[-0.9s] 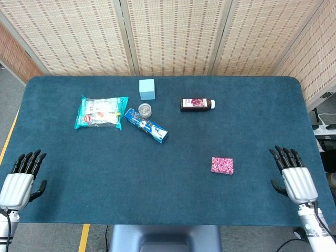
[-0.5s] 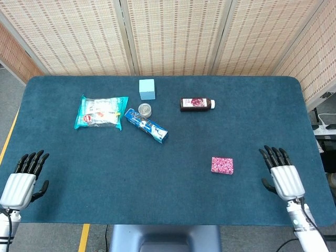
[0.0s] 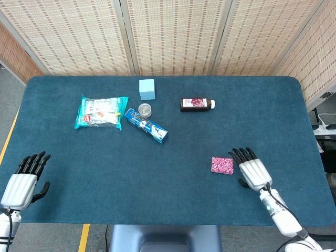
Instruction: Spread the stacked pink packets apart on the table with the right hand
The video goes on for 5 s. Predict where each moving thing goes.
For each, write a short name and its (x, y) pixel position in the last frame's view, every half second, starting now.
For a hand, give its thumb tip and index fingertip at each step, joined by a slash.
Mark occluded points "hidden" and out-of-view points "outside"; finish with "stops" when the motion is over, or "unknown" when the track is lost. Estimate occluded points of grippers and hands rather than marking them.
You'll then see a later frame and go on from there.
pink patterned packet: (222, 165) (222, 165) (222, 165) (222, 165) (222, 165) (221, 165) (218, 164) (199, 171) (193, 175) stops
right robot hand: (239, 180)/(229, 152) (229, 176)/(220, 154) (226, 175)/(218, 154) (224, 175)/(217, 154) (223, 174)/(217, 154) (222, 173)/(216, 154) (220, 173)/(213, 153) (202, 180)/(193, 161) (197, 182)/(184, 160) (218, 178)/(207, 153) (226, 176)/(216, 152)

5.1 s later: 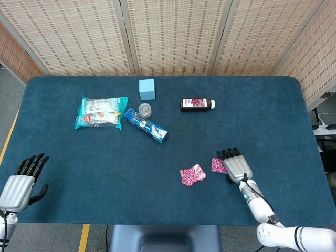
pink patterned packet: (222, 166) (222, 166) (222, 166) (222, 166) (222, 166) (222, 166) (220, 166) (213, 188) (215, 194) stops
right robot hand: (226, 176)/(217, 152) (225, 176)/(217, 155) (225, 175)/(218, 156) (225, 175)/(218, 156) (224, 175)/(217, 155) (224, 175)/(217, 155) (222, 175)/(214, 155) (217, 197)/(206, 179) (218, 202)/(207, 185) (220, 198)/(207, 176) (248, 182)/(244, 153)

